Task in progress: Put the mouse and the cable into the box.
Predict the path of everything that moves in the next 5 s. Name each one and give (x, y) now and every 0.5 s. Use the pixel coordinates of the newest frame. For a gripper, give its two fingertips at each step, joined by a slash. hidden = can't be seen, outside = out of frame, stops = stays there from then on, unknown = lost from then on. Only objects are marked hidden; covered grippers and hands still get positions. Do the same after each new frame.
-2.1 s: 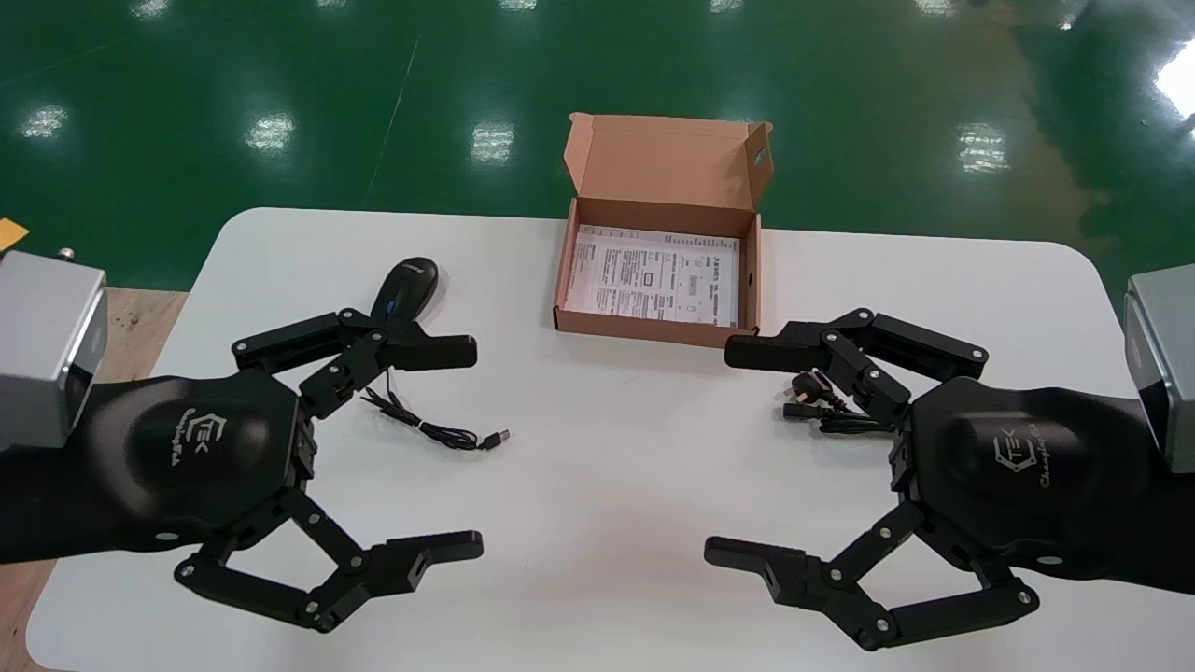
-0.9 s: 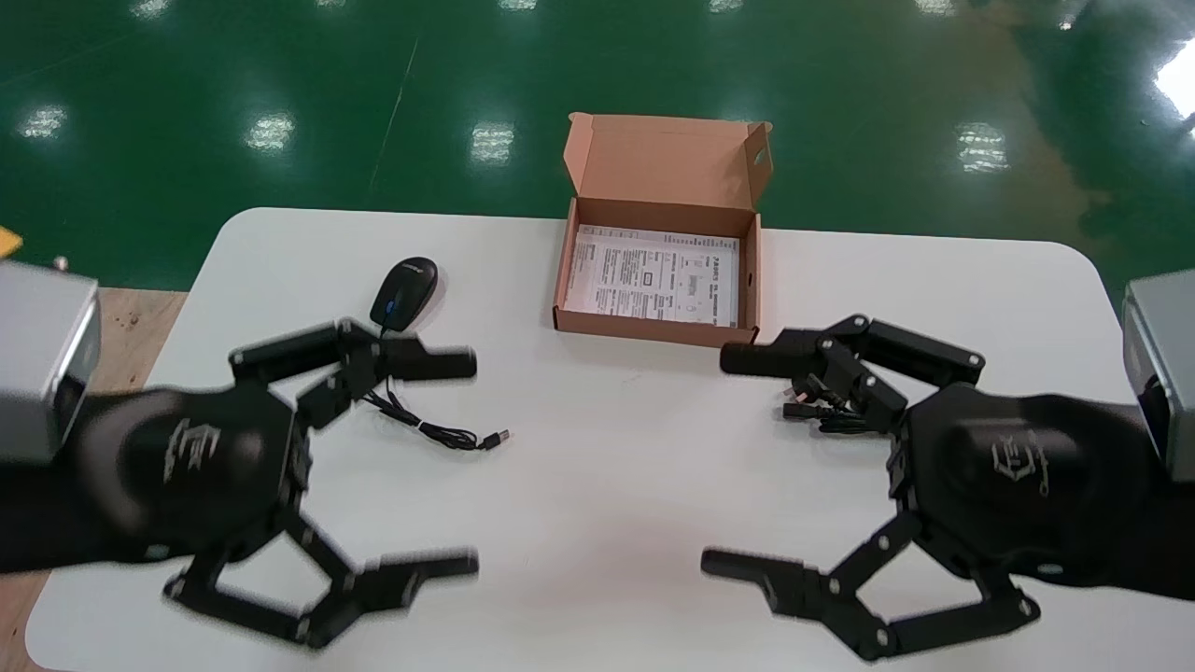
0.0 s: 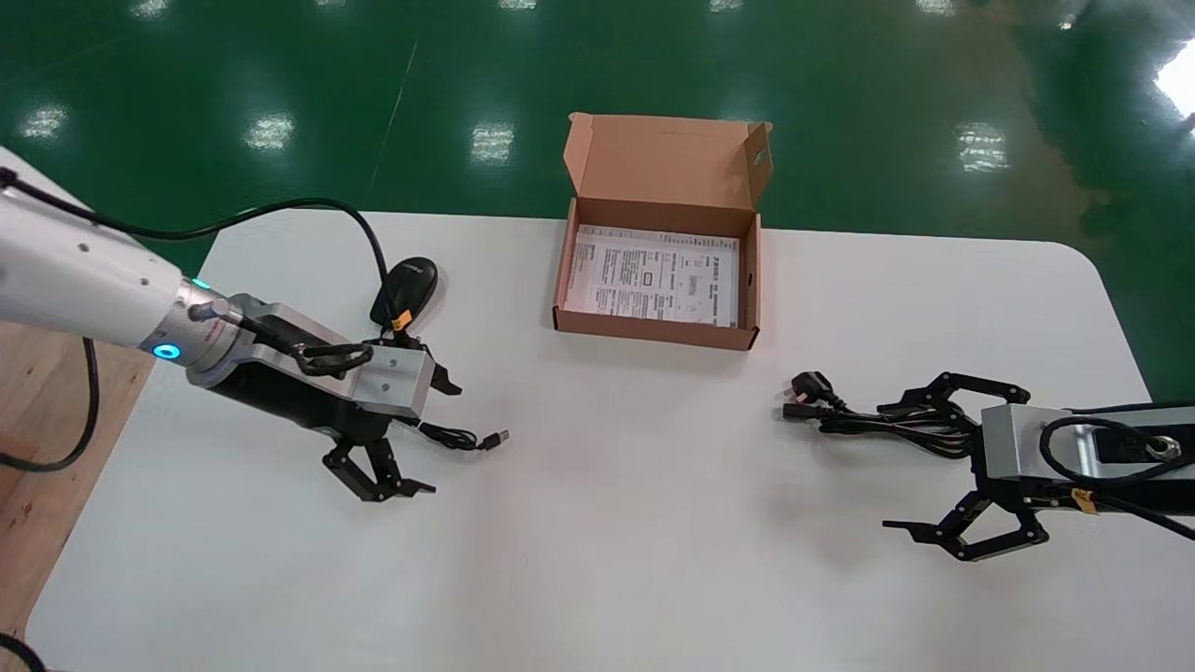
black wired mouse: (405, 293) (405, 293) (405, 293) (405, 293) (405, 293) (403, 271) (400, 243) (423, 138) (443, 22) (429, 49) (507, 40)
bundled black power cable: (883, 416) (883, 416) (883, 416) (882, 416) (881, 416) (878, 347) (874, 259) (790, 189) (666, 189) (664, 252) (664, 282)
robot's left gripper: (431, 486)/(454, 408) (418, 482)/(445, 411) (414, 485)/(439, 415) (411, 484)/(437, 416) (418, 478)/(439, 422) (429, 465)/(439, 438) (432, 387)/(435, 379) (416, 68)/(417, 59) outside outside outside
robot's right gripper: (887, 490)/(885, 402) (918, 448)/(923, 373) (897, 435)/(905, 364) (889, 433)/(898, 364) (887, 426)/(893, 372) (884, 411)/(887, 387) (890, 354)/(891, 347) (800, 179)/(800, 172) (683, 200)/(682, 195) (671, 251)/(669, 246) (667, 264)/(665, 256)

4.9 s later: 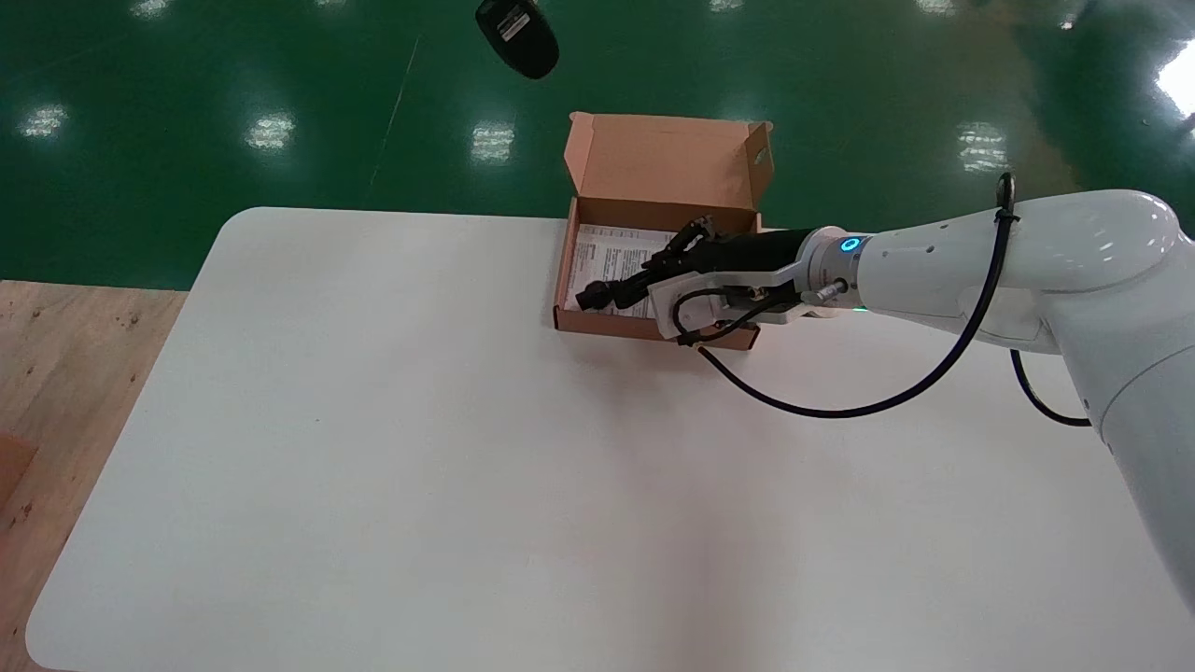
black wired mouse: (517, 34) (467, 63) (528, 143) (589, 223) (616, 245) stops
robot's left gripper: outside outside (636, 76)/(637, 68) (683, 205)/(685, 198) (660, 281)/(662, 275) (648, 267)/(651, 262) (648, 270)/(652, 261) (642, 281)/(656, 252) (649, 331)/(661, 266) (645, 367)/(636, 277) (599, 395)/(577, 290)
robot's right gripper: (666, 265)/(664, 258) (728, 220)/(726, 197) (949, 184)/(962, 123) (1090, 206)/(1116, 121) (1189, 200)/outside outside outside outside (1102, 198)/(1139, 101) (949, 224)/(991, 130) (834, 286)/(874, 187)

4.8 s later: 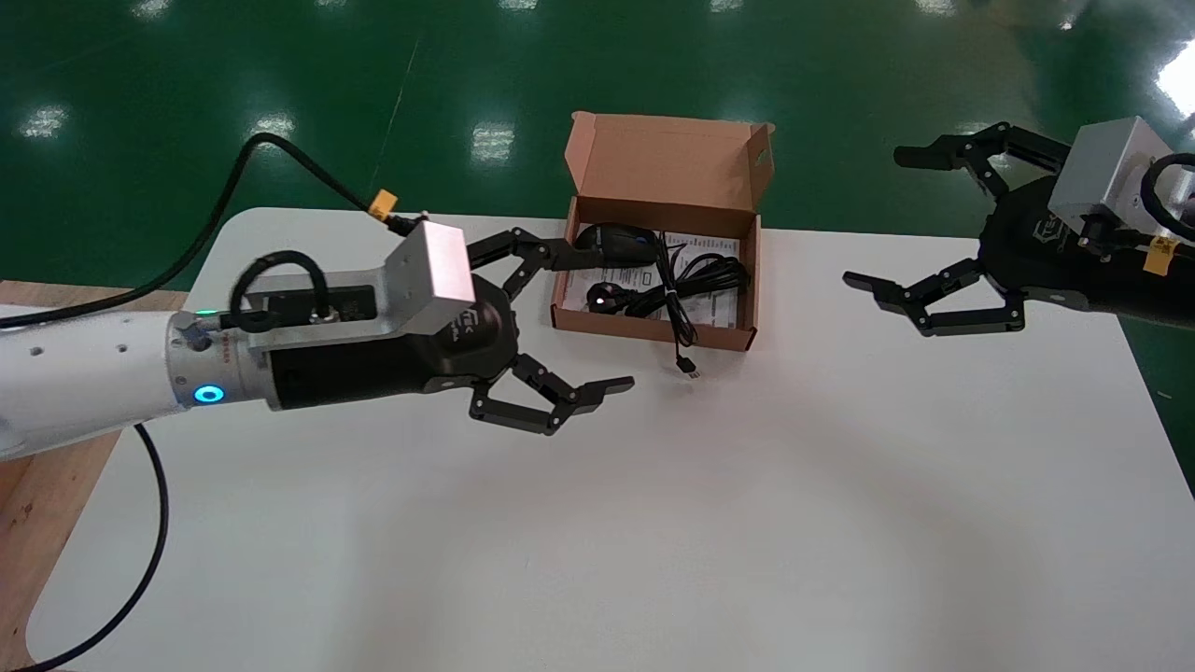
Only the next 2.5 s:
robot's left gripper: (623, 381)/(604, 283) (549, 434)/(529, 314) (456, 552)/(455, 391) (452, 557)/(453, 394) (459, 546)/(457, 387) (460, 543)/(458, 386)
robot's right gripper: (876, 255)/(918, 160) (781, 354)/(814, 245) (735, 529)/(745, 373) (735, 535)/(745, 377) (736, 521)/(748, 368) (736, 517)/(748, 365)

